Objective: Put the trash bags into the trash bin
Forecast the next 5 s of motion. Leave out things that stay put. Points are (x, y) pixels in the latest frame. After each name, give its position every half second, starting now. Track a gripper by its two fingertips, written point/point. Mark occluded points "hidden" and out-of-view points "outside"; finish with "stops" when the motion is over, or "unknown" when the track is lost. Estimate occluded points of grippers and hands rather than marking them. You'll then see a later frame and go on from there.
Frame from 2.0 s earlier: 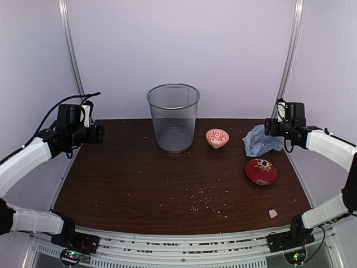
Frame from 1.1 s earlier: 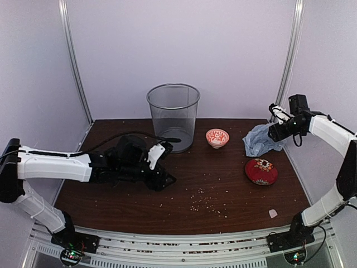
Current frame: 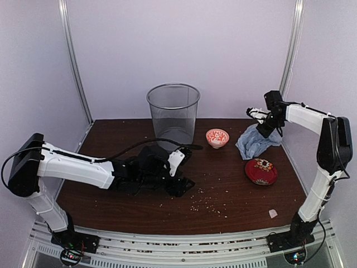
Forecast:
light blue plastic bag: (257, 141) (212, 147) (204, 163) (202, 164) (203, 163) (202, 163) (199, 105) (212, 143) (215, 160) (215, 138) (220, 130)
robot's left gripper: (182, 174)/(194, 184) (175, 172)/(187, 181) (163, 166)/(177, 177) (173, 181)/(191, 188) (178, 183)/(196, 186) (177, 189)/(178, 189) (181, 132)/(182, 133) (185, 142)/(186, 142) (182, 184)/(182, 184) (166, 126)/(184, 136) (148, 170)/(165, 180)
robot's right gripper: (260, 131)/(260, 131) (228, 122)/(228, 122) (215, 147)/(215, 147) (211, 152)/(211, 152) (211, 150)/(211, 150) (211, 149)/(211, 149) (211, 102)/(211, 102) (230, 114)/(230, 114) (232, 162)/(232, 162) (237, 106)/(237, 106) (233, 106)/(233, 106)

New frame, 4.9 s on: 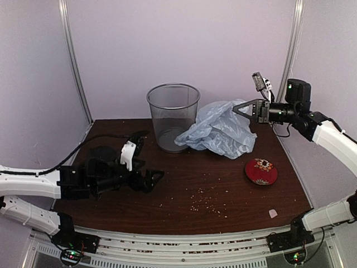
light blue plastic bag: (220, 129) (222, 131) (227, 135) (234, 143) (237, 146) (242, 153) (235, 157) (229, 160) stops
robot's left gripper: (145, 162)/(164, 172) (175, 172)/(189, 182) (186, 150)/(193, 150) (209, 139)/(212, 139) (209, 148)/(214, 148) (220, 147)/(220, 147) (187, 143)/(187, 143) (189, 173)/(196, 176) (204, 169)/(214, 168) (209, 163)/(214, 161) (214, 155)/(215, 155)
robot's right gripper: (234, 109)/(234, 109) (231, 100)/(231, 100) (233, 102)/(233, 102) (233, 106)/(233, 106) (235, 107)/(235, 107) (236, 111)/(236, 111) (250, 114)/(250, 114) (248, 146)/(248, 147) stops

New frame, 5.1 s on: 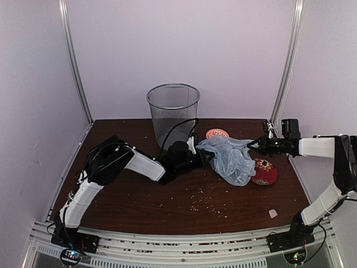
light blue plastic bag: (229, 157) (232, 158) (234, 160) (234, 160) (234, 161) (232, 160) (222, 140) (197, 125) (208, 36) (264, 48) (253, 123)
robot's left gripper: (214, 155)/(214, 155) (199, 134)/(199, 134) (214, 179)/(220, 179) (223, 179)/(231, 178) (225, 177)/(231, 174) (219, 172)/(219, 172) (179, 134)/(179, 134) (166, 179)/(166, 179) (171, 31)/(171, 31) (160, 224)/(160, 224) (172, 190)/(177, 195)
robot's right gripper: (248, 145)/(248, 145) (253, 140)/(253, 140) (256, 149)/(256, 149) (255, 153)/(255, 153) (253, 154)/(254, 154) (253, 152)/(253, 152) (261, 119)/(261, 119) (241, 146)/(241, 146) (247, 34)/(247, 34) (244, 177)/(244, 177) (249, 172)/(249, 172)

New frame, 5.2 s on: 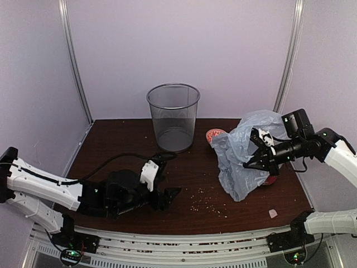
light blue plastic bag: (248, 154) (227, 178) (222, 182) (223, 176) (223, 176) (223, 176) (211, 180) (197, 103) (207, 65) (209, 170) (199, 147)
robot's left gripper: (165, 178)/(181, 189) (177, 173)/(192, 182) (178, 194)/(188, 198) (184, 199)/(193, 199) (180, 193)/(189, 191) (189, 189)/(193, 189) (179, 189)/(179, 189) (168, 73)/(168, 73) (190, 181)/(190, 182) (173, 162)/(173, 162) (168, 105)/(168, 105)
robot's right gripper: (244, 166)/(244, 165) (229, 158)/(229, 158) (232, 153)/(232, 152) (225, 136)/(225, 136) (233, 128)/(233, 128) (233, 133)/(233, 133) (234, 140)/(234, 140) (231, 76)/(231, 76) (243, 127)/(243, 127) (247, 160)/(247, 160) (235, 93)/(235, 93)

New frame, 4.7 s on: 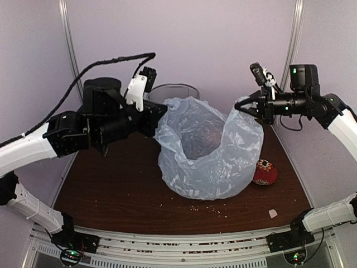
light blue plastic bag: (208, 151) (191, 145) (220, 99) (220, 82) (197, 150) (198, 173) (173, 171) (160, 174) (140, 175) (130, 178) (132, 180)
robot's left gripper: (167, 110)/(167, 110) (170, 148)/(170, 148) (192, 80)/(192, 80) (207, 39)/(208, 39) (184, 203)/(184, 203) (151, 160)/(151, 160) (119, 144)/(119, 144) (102, 147)/(102, 147) (78, 141)/(78, 141) (87, 145)/(87, 145) (89, 150)/(90, 151)
robot's right gripper: (236, 106)/(236, 106) (232, 131)/(232, 131) (236, 69)/(236, 69) (281, 7)/(281, 7) (249, 176)/(249, 176) (243, 153)/(242, 142) (204, 99)/(210, 96) (197, 82)/(205, 81) (201, 91)/(211, 90) (198, 92)/(207, 89) (185, 110)/(190, 101)

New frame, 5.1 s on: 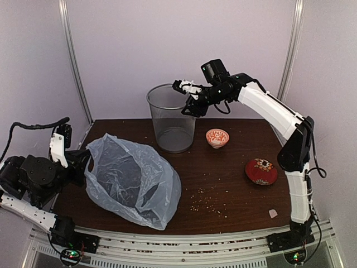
light blue plastic bag: (133, 181) (135, 183) (134, 182) (134, 180) (128, 171) (118, 162) (102, 154) (107, 123) (145, 108) (210, 106) (215, 114)
wire mesh trash bin: (173, 118) (175, 118) (185, 117) (187, 117) (189, 134) (196, 149) (185, 157) stops
robot's left gripper: (90, 152)/(90, 152) (93, 155)/(94, 155) (93, 154)/(93, 155) (90, 153)/(90, 153) (83, 136)/(83, 136) (83, 104)/(83, 104) (73, 82)/(73, 82) (84, 13)/(84, 13) outside outside (161, 30)/(161, 30)
robot's right gripper: (183, 113)/(188, 103) (180, 116)/(183, 107) (179, 120)/(180, 116) (182, 130)/(183, 127) (185, 131)/(185, 129) (197, 142)/(197, 139) (191, 167)/(187, 151) (192, 141)/(190, 122) (207, 127)/(208, 104) (248, 111)/(252, 93) (236, 102)/(241, 89)

